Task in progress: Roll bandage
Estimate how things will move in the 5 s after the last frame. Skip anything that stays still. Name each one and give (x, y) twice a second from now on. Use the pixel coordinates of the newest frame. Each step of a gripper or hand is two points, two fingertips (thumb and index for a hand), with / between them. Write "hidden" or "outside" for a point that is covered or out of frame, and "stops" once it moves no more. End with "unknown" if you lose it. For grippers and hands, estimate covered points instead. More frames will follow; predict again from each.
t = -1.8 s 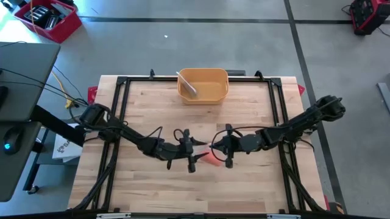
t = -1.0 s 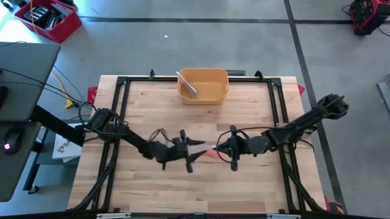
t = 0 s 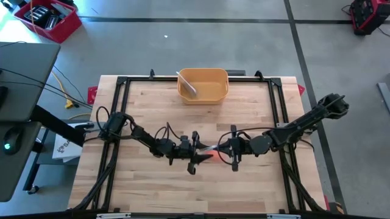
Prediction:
robot's left gripper: (213, 149)/(213, 155) (212, 151)/(212, 151) (213, 152)/(213, 152) (215, 154)/(215, 154) (215, 155)/(215, 155) (215, 155)/(215, 155) (215, 155)/(215, 155) (217, 148)/(217, 154) (222, 147)/(222, 152) (220, 148)/(220, 149) (208, 150)/(209, 152)
robot's right gripper: (213, 148)/(213, 148) (215, 148)/(215, 148) (225, 148)/(225, 142) (221, 153)/(220, 152) (217, 153)/(217, 151) (222, 154)/(220, 146) (219, 154)/(219, 153) (222, 150)/(222, 150) (221, 148)/(221, 148) (224, 148)/(224, 148) (226, 146)/(226, 146)

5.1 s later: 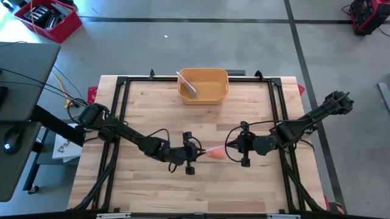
clear plastic bag with orange bandage roll: (214, 152) (214, 151) (214, 151) (210, 124) (206, 97) (199, 78) (191, 87) stops
robot's left gripper: (205, 151)/(205, 153) (202, 149)/(203, 157) (211, 145)/(212, 154) (216, 144)/(216, 145) (220, 98)/(220, 98) (199, 77)/(199, 77) (180, 81)/(180, 81) (178, 80)/(183, 81) (165, 105)/(168, 108) (157, 120)/(157, 120) (153, 117)/(153, 117)
robot's right gripper: (226, 145)/(226, 145) (226, 145)/(226, 145) (226, 145)/(226, 145) (226, 145)/(226, 145) (242, 142)/(242, 138) (241, 142)/(242, 138) (242, 150)/(242, 145) (243, 151)/(243, 147) (254, 145)/(254, 143) (249, 148)/(249, 148) (254, 128)/(254, 128)

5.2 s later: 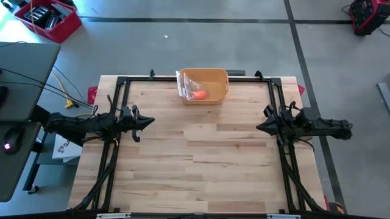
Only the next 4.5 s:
human hand: outside outside outside outside outside outside outside (0, 163)/(2, 154) (0, 137)/(7, 131) (0, 139)/(9, 131)
robot's left gripper: (155, 119)/(155, 119) (155, 120)/(155, 120) (156, 121)/(156, 121) (155, 120)/(155, 120) (154, 120)/(154, 120) (154, 129)/(154, 129) stops
robot's right gripper: (256, 127)/(256, 127) (250, 132)/(250, 132) (246, 135)/(246, 135) stops

